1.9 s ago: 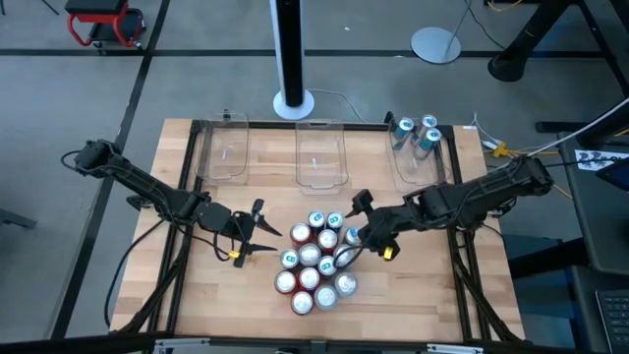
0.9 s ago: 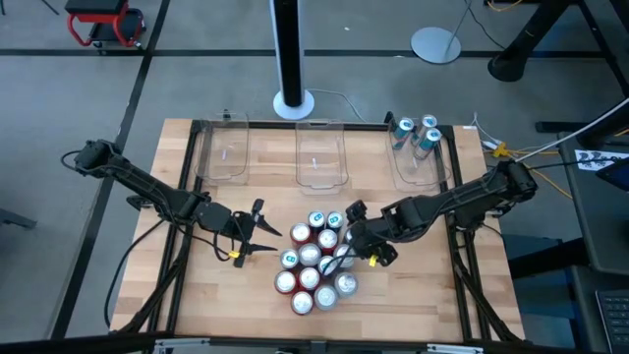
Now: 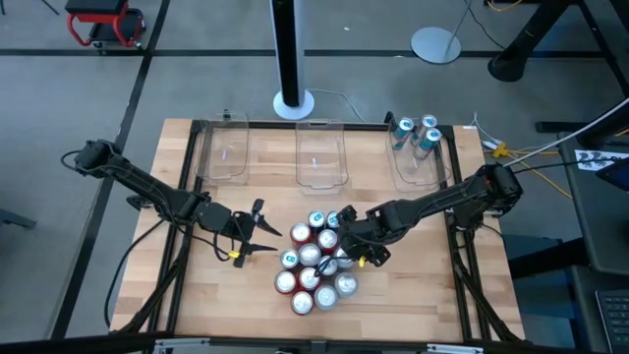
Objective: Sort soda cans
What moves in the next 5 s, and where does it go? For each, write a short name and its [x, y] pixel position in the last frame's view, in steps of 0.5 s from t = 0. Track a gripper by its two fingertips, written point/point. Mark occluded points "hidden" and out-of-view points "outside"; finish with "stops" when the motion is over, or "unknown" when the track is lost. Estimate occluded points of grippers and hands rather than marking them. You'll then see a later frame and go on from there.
slim silver and teal can: hidden hidden [351, 234] [361, 224] [382, 208] hidden hidden hidden hidden hidden [406, 145]
robot's right gripper: [359, 251]/[342, 231] [355, 249]/[344, 234] [359, 241]/[349, 228] [371, 225]/[360, 212] [395, 195]/[388, 180] [410, 162]/[406, 146] [408, 152]/[406, 137] [404, 157]/[404, 143] [402, 154]/[403, 140] [401, 151]/[403, 132] [398, 140]/[399, 120]

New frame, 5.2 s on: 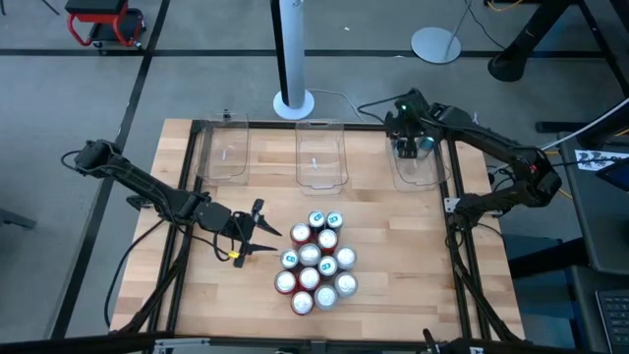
slim silver and teal can: [334, 223] [334, 223] [334, 223] [334, 223] [334, 223] [334, 223] [334, 223] [334, 223] hidden [350, 208] [360, 203]
robot's right gripper: [395, 140]/[396, 120] [372, 162]/[368, 141] [360, 194]/[353, 172] [342, 224]/[332, 203] [337, 234]/[328, 212] [334, 232]/[326, 211] [336, 229]/[328, 208] [336, 233]/[327, 213] [334, 230]/[328, 215] [343, 221]/[337, 206] [357, 210]/[352, 194]

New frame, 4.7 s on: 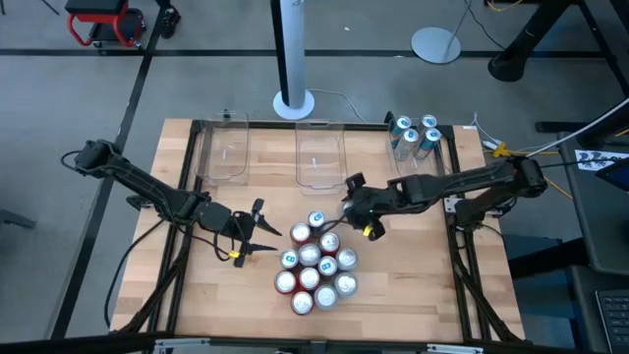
slim silver and teal can: [350, 208] [367, 199] hidden hidden hidden hidden hidden hidden hidden hidden hidden
robot's right gripper: [348, 217]/[342, 201] [364, 205]/[359, 188] [389, 184]/[389, 166] [413, 160]/[416, 143] [415, 161]/[418, 146] [413, 164]/[418, 149] [415, 161]/[420, 147] [419, 160]/[424, 146] [411, 161]/[416, 147] [400, 163]/[404, 148] [398, 161]/[402, 144]

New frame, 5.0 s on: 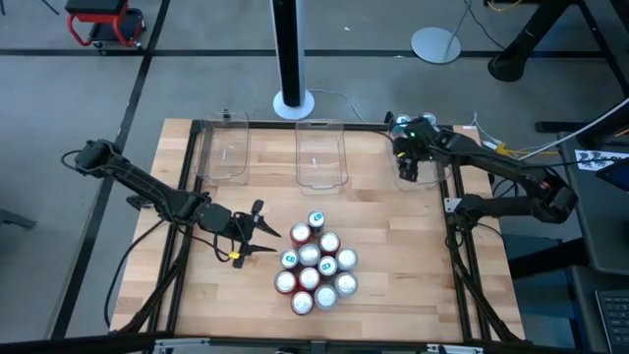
robot's right gripper: [398, 161]/[402, 144] [399, 157]/[405, 139] [392, 156]/[396, 136] [371, 171]/[371, 150] [349, 186]/[347, 163] [341, 205]/[335, 181] [323, 220]/[315, 198] [316, 222]/[305, 200] [318, 227]/[307, 206] [318, 231]/[306, 211] [318, 233]/[306, 213]

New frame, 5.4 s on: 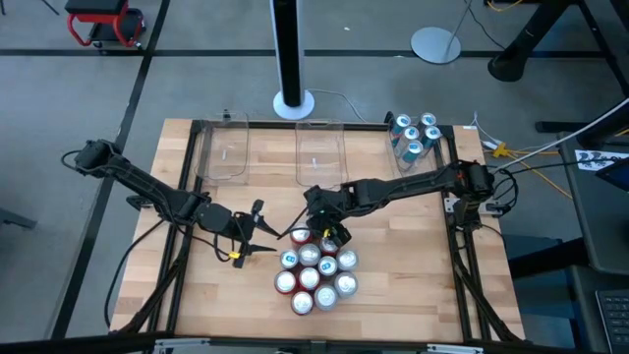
robot's right gripper: [317, 231]/[308, 215] [323, 227]/[314, 213] [340, 207]/[333, 192] [378, 179]/[374, 162] [410, 167]/[410, 150] [416, 167]/[417, 151] [412, 169]/[414, 154] [398, 172]/[400, 156] [388, 168]/[390, 153] [404, 167]/[406, 152] [413, 165]/[417, 151]

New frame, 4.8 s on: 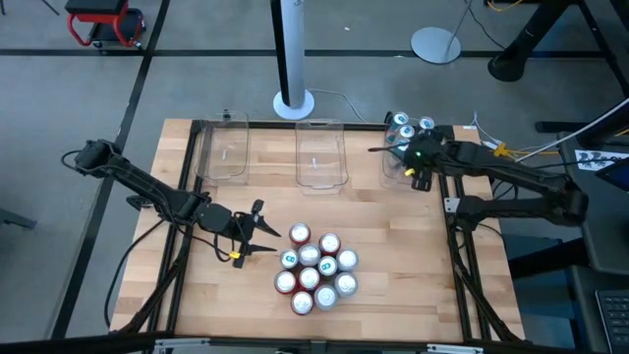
robot's right gripper: [413, 164]/[416, 149] [412, 162]/[417, 148] [414, 161]/[420, 143] [415, 157]/[421, 138] [400, 162]/[403, 141] [367, 186]/[365, 163] [349, 221]/[341, 197] [341, 253]/[331, 231] [334, 257]/[324, 236] stops

